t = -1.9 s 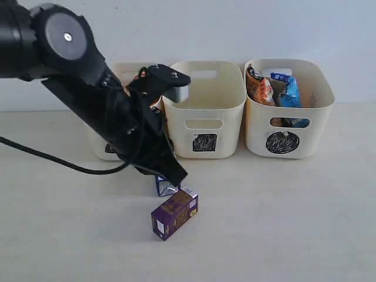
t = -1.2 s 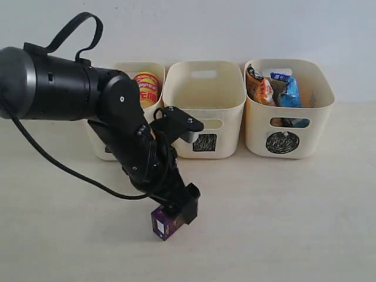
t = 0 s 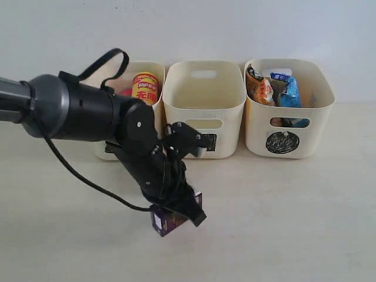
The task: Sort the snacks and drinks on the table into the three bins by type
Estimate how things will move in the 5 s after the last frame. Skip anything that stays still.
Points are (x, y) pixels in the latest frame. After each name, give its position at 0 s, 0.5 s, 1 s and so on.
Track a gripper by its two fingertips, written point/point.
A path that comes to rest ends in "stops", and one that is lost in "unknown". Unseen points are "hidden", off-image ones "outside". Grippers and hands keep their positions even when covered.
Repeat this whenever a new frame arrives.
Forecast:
purple drink carton: (177, 211) (217, 89) (214, 104) (212, 115) hidden hidden hidden hidden hidden hidden hidden
robot's left gripper: (176, 207)/(187, 218) (215, 90)/(228, 99) (219, 60)/(231, 67) (208, 62)/(234, 80) (196, 65)/(223, 85) (171, 101)/(173, 102) (149, 143)/(151, 144) (152, 156)/(198, 162) (143, 150)/(187, 156) (146, 161)/(189, 167) (160, 169)/(181, 172)

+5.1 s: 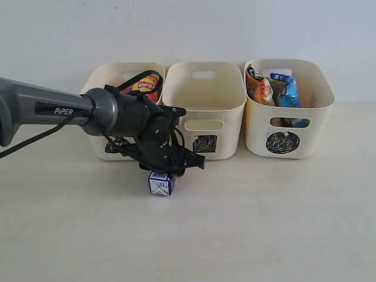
blue and white milk carton: (164, 173) (157, 164) (158, 128) (170, 86) (196, 62) (202, 82) (202, 119) (203, 124) stops
robot's left gripper: (161, 169)/(181, 172) (147, 167)/(168, 172) (149, 117)/(173, 125) (176, 70)/(201, 75) (193, 55)/(215, 61) (200, 74)/(220, 80) (194, 71)/(226, 81) (172, 67)/(202, 80) (156, 72)/(158, 73) (123, 115)/(125, 117) (78, 100)/(81, 101)

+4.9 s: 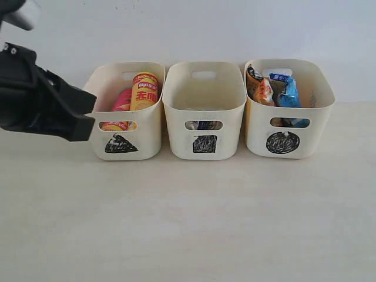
robot's left gripper: (86, 102)/(89, 103) (32, 105)/(35, 106) outside outside outside outside outside outside outside stops

